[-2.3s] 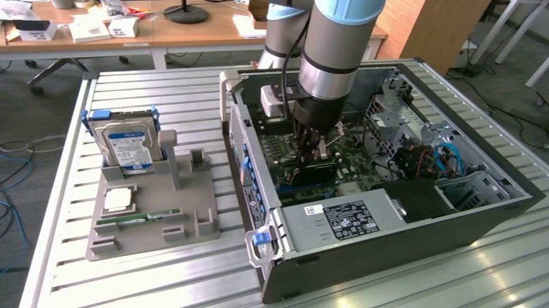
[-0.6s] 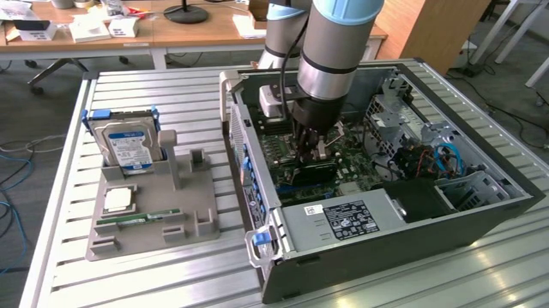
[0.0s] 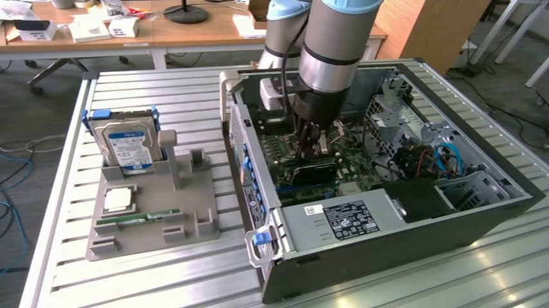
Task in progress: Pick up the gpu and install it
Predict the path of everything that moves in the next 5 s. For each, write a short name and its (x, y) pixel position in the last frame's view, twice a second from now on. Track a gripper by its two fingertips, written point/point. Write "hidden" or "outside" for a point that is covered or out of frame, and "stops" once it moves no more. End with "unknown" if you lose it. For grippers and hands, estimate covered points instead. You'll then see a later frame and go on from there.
gripper: (302, 160)/(302, 160) (303, 155)/(303, 155) (305, 149)/(305, 149) (305, 147)/(306, 147) (305, 147)/(305, 147) (298, 148)/(298, 148) (290, 149)/(290, 149) (289, 149)/(289, 149) (288, 150)/(288, 150) (282, 151)/(282, 151) (282, 153)/(282, 153)

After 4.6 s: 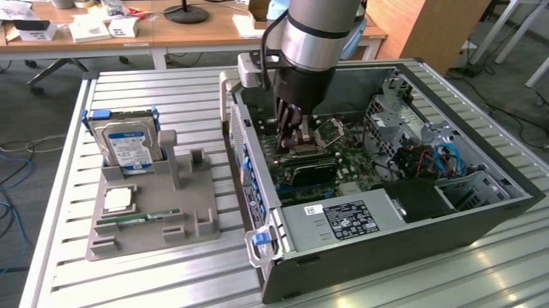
gripper: (282, 151)/(282, 151) (282, 153)/(282, 153) (281, 156)/(281, 156) (280, 156)/(281, 157) (278, 157)/(278, 157) (275, 158)/(275, 158) (272, 158)/(273, 159) (270, 159)/(270, 159) stops

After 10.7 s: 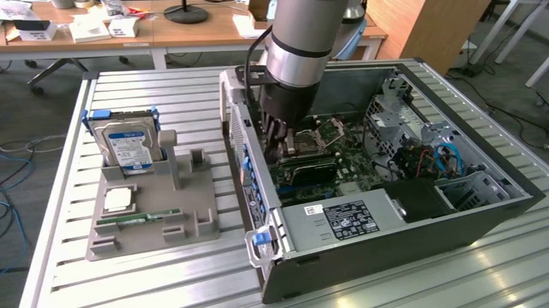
gripper: (270, 161)/(271, 162) (275, 160)/(275, 161) (282, 159)/(282, 160) (284, 159)/(284, 160) (286, 160)/(286, 160) (288, 159)/(288, 160) (290, 159)/(290, 160) (291, 159)/(291, 159) stops

